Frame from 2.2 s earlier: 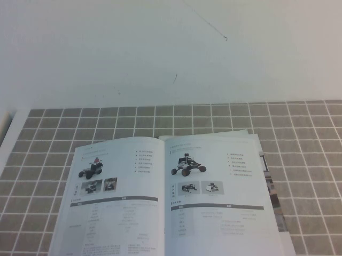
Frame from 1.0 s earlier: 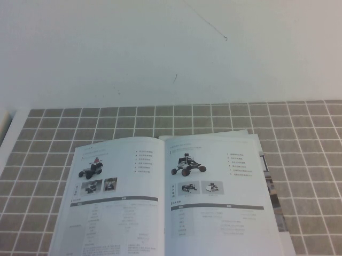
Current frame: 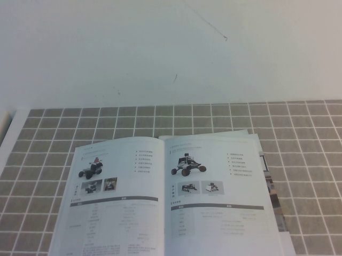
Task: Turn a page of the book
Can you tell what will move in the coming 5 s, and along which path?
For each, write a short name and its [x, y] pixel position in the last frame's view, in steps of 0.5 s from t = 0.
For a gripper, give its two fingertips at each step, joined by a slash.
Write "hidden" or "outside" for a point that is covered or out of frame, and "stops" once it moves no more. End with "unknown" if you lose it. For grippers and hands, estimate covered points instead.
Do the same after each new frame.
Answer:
robot's left gripper: outside outside [38, 215]/[38, 215] [97, 186]/[97, 186] [96, 192]/[96, 192] [92, 196]/[92, 196] [97, 201]/[97, 201] [102, 192]/[102, 192] [92, 188]/[92, 188] [94, 195]/[94, 195] [96, 197]/[96, 197]
robot's right gripper: outside outside outside [298, 209]/[298, 209] [257, 189]/[266, 185] [253, 189]/[266, 187] [251, 194]/[265, 192] [235, 180]/[245, 180] [249, 189]/[260, 188] [254, 204]/[273, 202] [246, 198]/[264, 198]

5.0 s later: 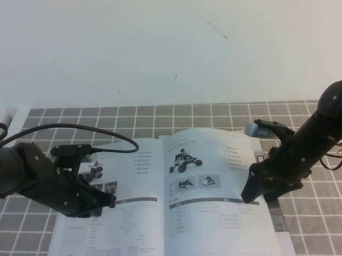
open book: [167, 198] [167, 198] [167, 198] [167, 198] [167, 198] [167, 198] [167, 198] [167, 198] [167, 198] [163, 199] [159, 200]
robot's left gripper: [96, 197]/[96, 197] [98, 198]/[98, 198] [100, 198]/[100, 198] [108, 200]/[108, 200] [109, 200]/[109, 200] [110, 199]/[110, 199] [113, 195]/[113, 195] [114, 196]/[114, 196] stops
robot's right gripper: [246, 198]/[264, 198] [241, 191]/[258, 191] [246, 165]/[265, 165] [240, 174]/[260, 172] [252, 178]/[273, 174] [243, 196]/[265, 194] [240, 191]/[262, 190] [246, 193]/[268, 191] [246, 197]/[268, 195] [248, 206]/[271, 202] [239, 200]/[261, 197]

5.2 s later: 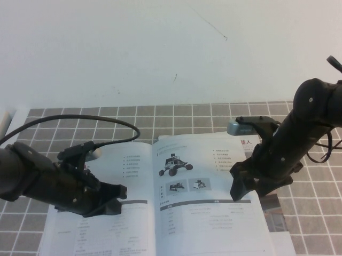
book page with rover pictures: [208, 196] [207, 196] [213, 193] [224, 189] [224, 189] [224, 189] [224, 189] [223, 189] [213, 184] [218, 186] [223, 189]
open book: [158, 200] [156, 200] [165, 198] [176, 195] stops
robot's left gripper: [117, 197]/[117, 197] [109, 181]/[109, 181] [115, 195]/[115, 195] [131, 199]/[131, 199] stops
robot's right gripper: [236, 194]/[258, 191] [233, 194]/[254, 191] [237, 194]/[257, 190] [243, 195]/[263, 189] [245, 189]/[265, 182] [233, 194]/[252, 188] [222, 194]/[239, 190] [251, 200]/[270, 197] [225, 194]/[240, 196] [241, 186]/[256, 187] [258, 190]/[275, 190]

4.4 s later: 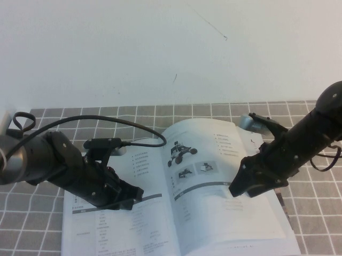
book page with rover pictures: [217, 185] [223, 189] [223, 189] [223, 189] [211, 179] [201, 171] [196, 164] [207, 165] [199, 166] [184, 169] [169, 170]
robot's left gripper: [128, 199]/[128, 199] [128, 199]/[128, 199] [128, 199]/[128, 199] [128, 199]/[128, 199] [128, 199]/[128, 199] [128, 199]/[128, 199] [129, 199]/[129, 199] [129, 199]/[129, 199] [131, 198]/[131, 198] [128, 181]/[128, 181] [122, 231]/[122, 231]
robot's right gripper: [233, 191]/[248, 192] [258, 190]/[275, 190] [257, 192]/[273, 193] [257, 201]/[272, 200] [236, 191]/[248, 194] [220, 169]/[229, 175] [217, 140]/[224, 147] [217, 133]/[225, 141] [196, 153]/[205, 155] [175, 155]/[183, 158] [157, 166]/[164, 166]

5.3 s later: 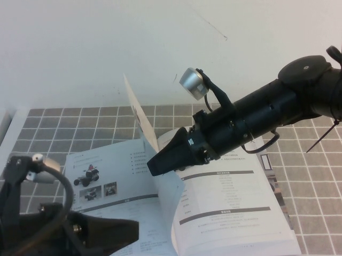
book page with rover pictures: [159, 166] [159, 166] [156, 167] [148, 167] [149, 169] [147, 171] [140, 173] [134, 176] [121, 186] [114, 194] [114, 199]
robot's left gripper: [132, 215]/[132, 215] [145, 191]/[145, 191] [176, 179]/[176, 179] [202, 223]/[202, 223] [226, 244]/[226, 244] [191, 214]/[191, 214] [181, 223]/[181, 223] [180, 225]/[180, 225] [161, 236]/[161, 236] [137, 246]/[137, 246] [162, 190]/[162, 190]
robot's right gripper: [154, 166]/[161, 165] [154, 166]/[161, 165] [154, 164]/[161, 163] [153, 158]/[161, 157] [155, 161]/[163, 161] [156, 164]/[164, 163] [182, 146]/[190, 143] [211, 192]/[222, 187] [220, 207]/[228, 203] [227, 205]/[230, 204] [229, 214]/[232, 213]

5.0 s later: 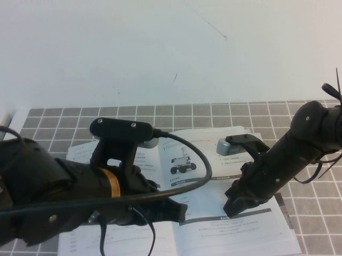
robot's left gripper: [162, 190]/[162, 190] [132, 187]/[132, 187] [140, 204]/[140, 204] [131, 156]/[131, 156] [45, 179]/[45, 179] [23, 201]/[23, 201] [25, 204]/[25, 204] [26, 205]/[26, 205] outside outside outside
robot's right gripper: [229, 214]/[232, 213] [225, 212]/[228, 212] [224, 213]/[227, 212] [239, 164]/[242, 162] [314, 130]/[318, 128] outside outside outside outside outside outside

